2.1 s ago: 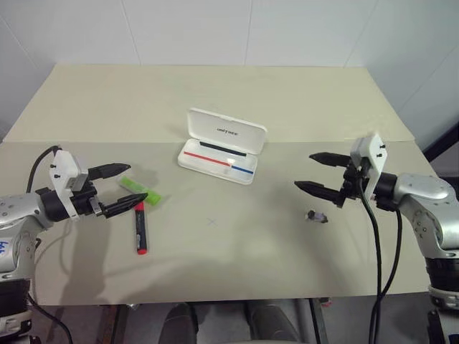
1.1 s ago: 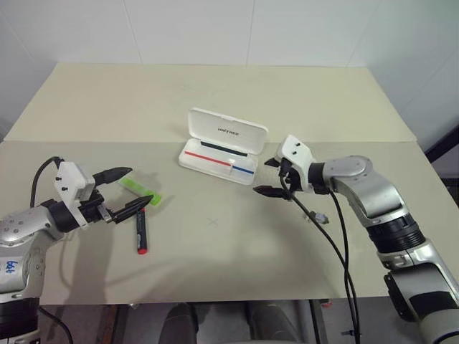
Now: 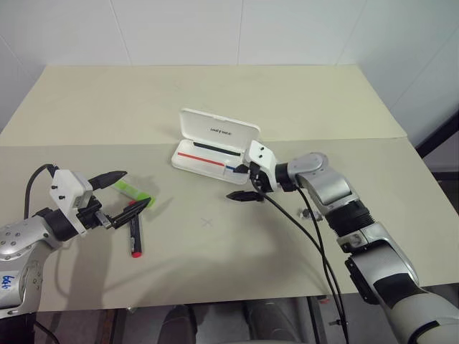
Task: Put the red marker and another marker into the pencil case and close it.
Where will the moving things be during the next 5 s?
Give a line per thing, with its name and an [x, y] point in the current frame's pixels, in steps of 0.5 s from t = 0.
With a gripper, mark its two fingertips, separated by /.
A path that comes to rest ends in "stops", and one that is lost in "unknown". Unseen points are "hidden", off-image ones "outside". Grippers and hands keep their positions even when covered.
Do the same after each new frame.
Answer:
white pencil case: [216, 146] [219, 148] [221, 161] [224, 190] [225, 194] [225, 193] [227, 193] stops
black marker with red cap: [135, 229] [137, 228] [136, 229] [137, 228] [137, 228] [137, 228] [139, 227] [140, 227] [141, 227] stops
left gripper: [128, 173]/[151, 198] [128, 170]/[151, 196] [131, 165]/[154, 191] [136, 167]/[158, 192] [138, 165]/[160, 191] [129, 170]/[154, 192] [111, 177]/[142, 191] [110, 180]/[144, 192] [122, 182]/[155, 195] [119, 207]/[154, 209] [116, 223]/[150, 216]
right gripper: [233, 171]/[226, 196] [232, 176]/[227, 191] [239, 189]/[237, 193] [249, 217]/[248, 221] [251, 216]/[253, 233] [252, 203]/[254, 236] [258, 192]/[260, 229] [270, 189]/[271, 225] [281, 189]/[281, 223] [289, 182]/[290, 214] [295, 171]/[297, 205]

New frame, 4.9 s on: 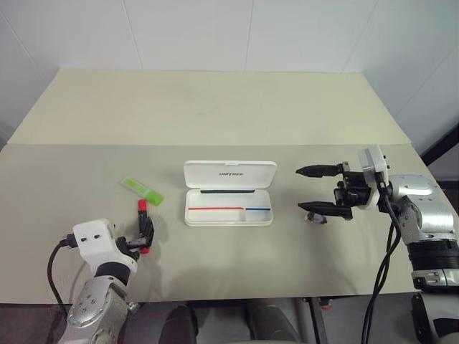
white pencil case: [229, 193] [231, 193] [228, 193] [227, 195] [234, 195] [238, 195] [241, 195] [245, 196] [253, 199] [245, 199] [244, 199]
black marker with red cap: [143, 226] [146, 226] [137, 224] [143, 194] [174, 176] [214, 188] [230, 193] [240, 196] [248, 209] [240, 210] [239, 206]
green highlighter: [142, 191] [143, 191] [141, 191] [140, 192] [147, 190] [151, 189] [155, 188] stops
small gray-purple eraser: [316, 218] [317, 218] [315, 217] [316, 219] [322, 222] [326, 223] [329, 225] stops
left gripper: [115, 225]/[150, 217] [123, 213]/[152, 209] [133, 207]/[148, 207] [154, 174]/[163, 179] [194, 165]/[198, 174] [232, 183]/[234, 193] [247, 184]/[247, 197] [258, 179]/[254, 198] [268, 181]/[269, 200] [260, 186]/[261, 198] [250, 176]/[253, 187]
right gripper: [296, 171]/[298, 205] [293, 172]/[295, 205] [296, 170]/[297, 203] [300, 173]/[299, 206] [307, 179]/[305, 213] [310, 186]/[307, 222] [309, 187]/[305, 222] [309, 185]/[302, 220] stops

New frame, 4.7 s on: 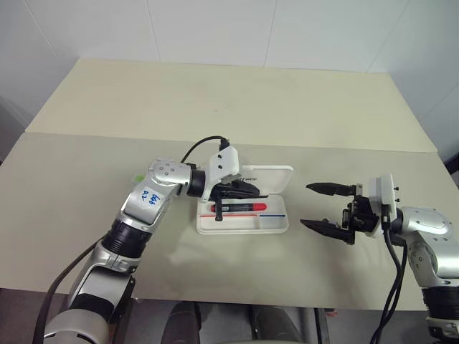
black marker with red cap: [239, 208] [239, 205] [239, 202] [238, 201] [237, 201] [236, 201] [235, 200] stops
green highlighter: [156, 186] [157, 185] [157, 185] [157, 185] [156, 186] [155, 186] [155, 184] [155, 181] [164, 157] [203, 130] [244, 166]
small gray-purple eraser: [331, 225] [331, 225] [331, 225] [331, 225] [329, 224] [328, 224] [326, 223] [325, 221] stops
left gripper: [260, 191]/[258, 196] [243, 166]/[250, 181] [227, 140]/[242, 167] [196, 136]/[213, 167] [155, 161]/[166, 188] [161, 173]/[162, 199] [161, 174]/[162, 195] [160, 173]/[162, 188] [168, 148]/[171, 162] [204, 120]/[210, 138] [246, 156]/[250, 175]
right gripper: [306, 186]/[301, 221] [306, 185]/[301, 219] [307, 184]/[302, 217] [308, 183]/[302, 215] [309, 182]/[304, 215] [311, 186]/[306, 219] [316, 185]/[312, 220] [320, 184]/[315, 219] [325, 179]/[321, 215] [330, 172]/[327, 208] [333, 173]/[329, 209]

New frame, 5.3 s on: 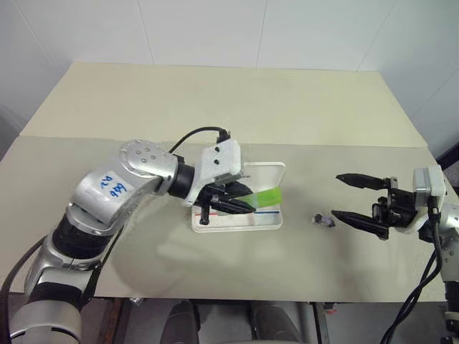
green highlighter: [248, 203] [240, 209] [235, 220] [232, 217] [230, 217] [229, 221] stops
small gray-purple eraser: [323, 221] [323, 221] [324, 221] [325, 222] [325, 222] [325, 222] [325, 222] [325, 222] [324, 221] [317, 214] [287, 211]
left gripper: [253, 193]/[256, 210] [244, 200]/[247, 216] [238, 212]/[241, 227] [238, 209]/[239, 224] [237, 209]/[237, 224] [241, 202]/[233, 237] [248, 203]/[245, 241] [229, 198]/[229, 239] [210, 183]/[211, 224] [203, 180]/[205, 221] [190, 186]/[192, 225]
right gripper: [336, 176]/[331, 211] [342, 189]/[341, 230] [342, 193]/[341, 233] [336, 196]/[334, 236] [334, 199]/[330, 237] [332, 199]/[328, 237] [335, 200]/[328, 233] [328, 203]/[323, 232] [324, 213]/[321, 226] [317, 211]/[314, 219] [285, 207]/[284, 216]

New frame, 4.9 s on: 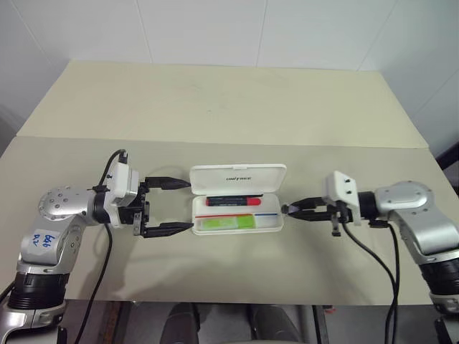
white pencil case: [238, 199] [237, 200] [237, 200] [236, 199] [237, 199] [237, 199] [236, 199] [237, 208] [237, 212] stops
small gray-purple eraser: [292, 209] [267, 219] [268, 220] [268, 219] [268, 219] [268, 219] [268, 219] [268, 218] hidden hidden hidden
left gripper: [191, 185]/[194, 224] [183, 190]/[186, 229] [184, 181]/[190, 221] [183, 164]/[190, 195] [188, 160]/[189, 165] [190, 151]/[191, 154] [206, 161]/[207, 164] [213, 190]/[213, 193] [219, 210]/[218, 214] [224, 215]/[221, 219] [224, 201]/[221, 211]
right gripper: [290, 205]/[288, 214] [265, 213]/[265, 224] [270, 200]/[273, 230] [280, 194]/[286, 233] [292, 183]/[293, 220] [310, 175]/[308, 210] [329, 164]/[327, 199] [338, 167]/[337, 201] [337, 157]/[339, 194] [336, 155]/[339, 193] [335, 154]/[338, 191]

